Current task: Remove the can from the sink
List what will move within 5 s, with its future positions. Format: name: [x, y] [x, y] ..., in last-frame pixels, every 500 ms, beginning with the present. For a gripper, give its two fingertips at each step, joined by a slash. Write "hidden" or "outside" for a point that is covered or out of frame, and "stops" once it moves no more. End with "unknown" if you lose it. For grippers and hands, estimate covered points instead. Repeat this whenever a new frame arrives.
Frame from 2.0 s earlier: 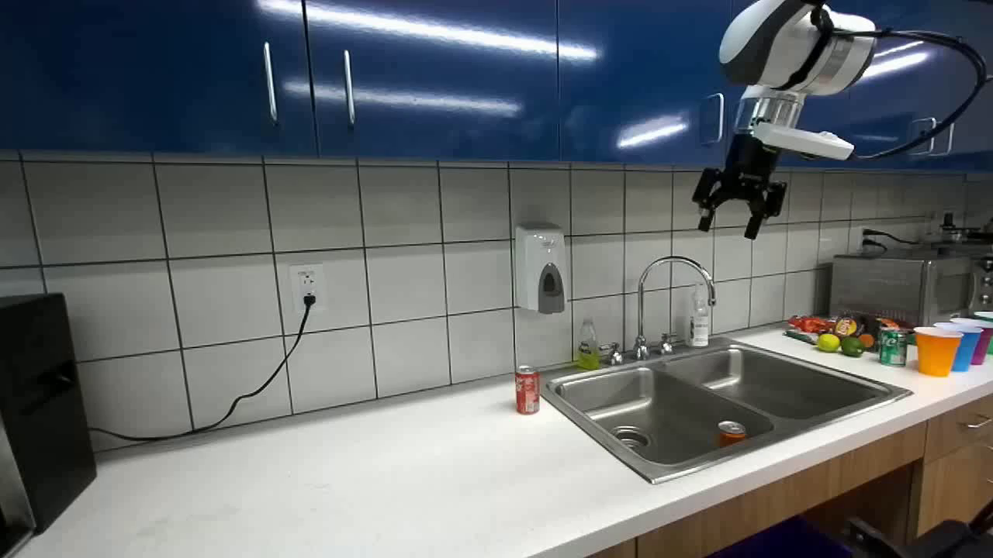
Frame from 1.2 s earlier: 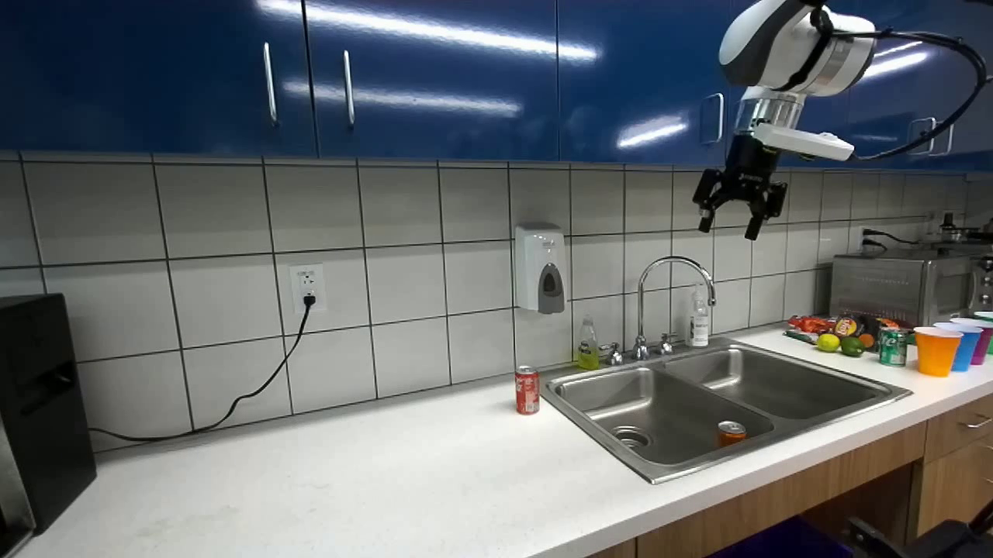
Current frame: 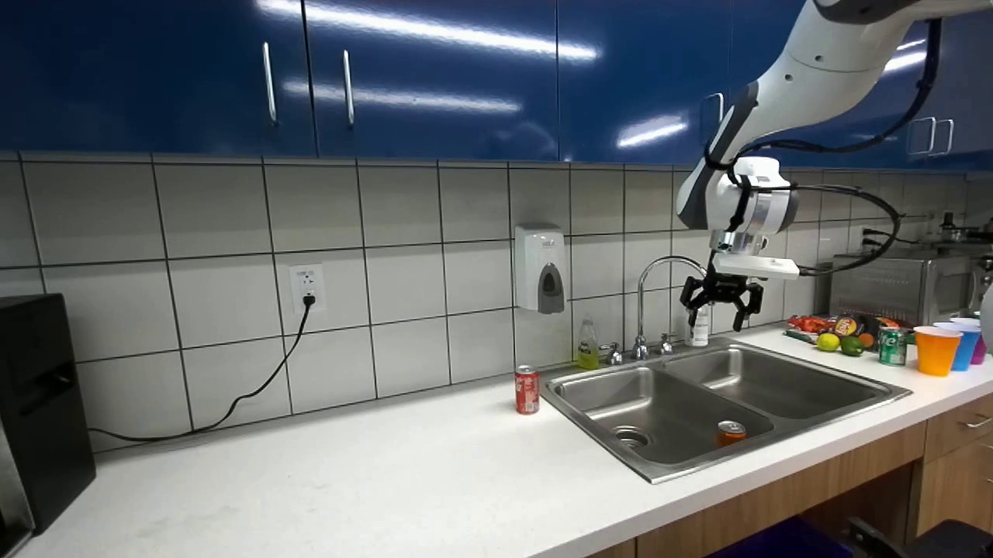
orange soda can: [729, 443] [729, 443] [729, 443] [729, 443] [729, 443] [729, 443] [729, 443] [730, 443] [732, 443] [726, 429] [708, 400]
gripper: [735, 328]/[694, 325] [733, 359]/[693, 357] [743, 382]/[703, 379] [754, 395]/[714, 393] [757, 411]/[717, 409] [756, 422]/[716, 421] [760, 431]/[720, 430] [759, 437]/[719, 437] [748, 440]/[722, 440] [742, 432]/[716, 432] [724, 388]/[700, 388]

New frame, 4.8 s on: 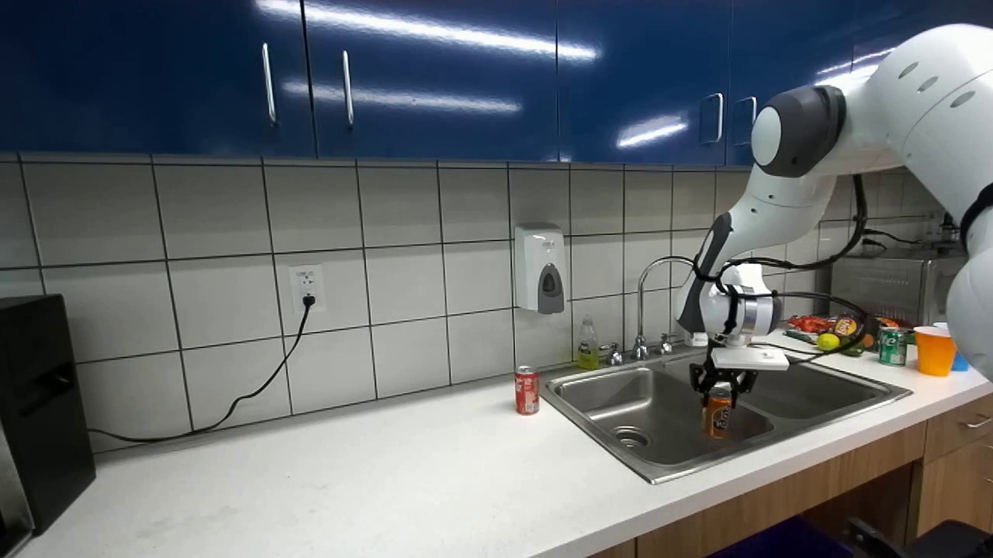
orange soda can: [717, 411] [694, 383] [668, 364] [638, 375] [623, 405] [622, 428] [623, 443] stops
gripper: [731, 405]/[706, 405] [714, 369]/[690, 370] [682, 352]/[658, 353] [649, 364]/[626, 366] [633, 394]/[610, 398] [633, 410]/[612, 417] [634, 430]/[614, 438] [633, 429]/[611, 440] [640, 432]/[611, 446] [637, 424]/[608, 438] [635, 424]/[606, 437]

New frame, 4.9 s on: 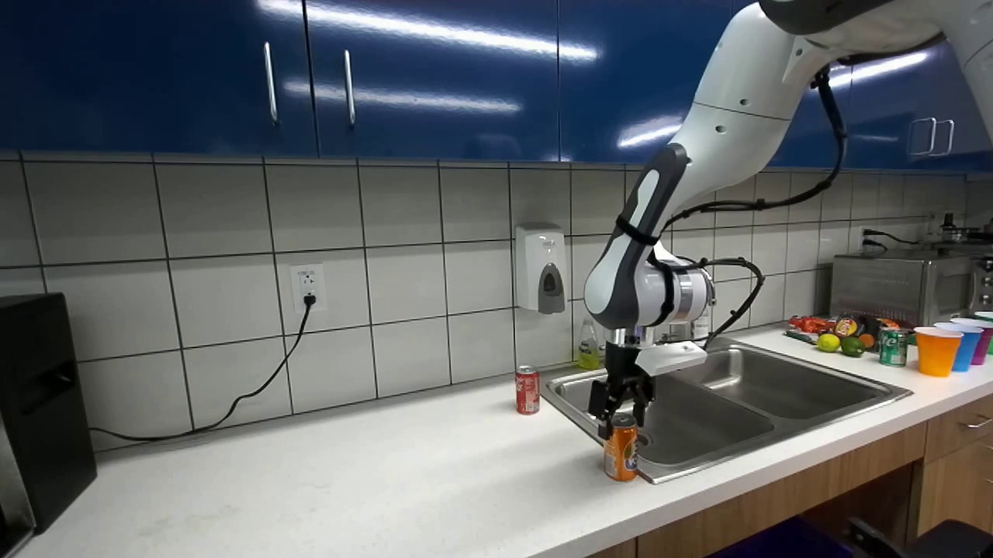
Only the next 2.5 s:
gripper: [635, 423]/[606, 437] [632, 421]/[603, 435] [625, 407]/[596, 420] [621, 388]/[593, 401] [636, 371]/[607, 382] [661, 352]/[631, 360]

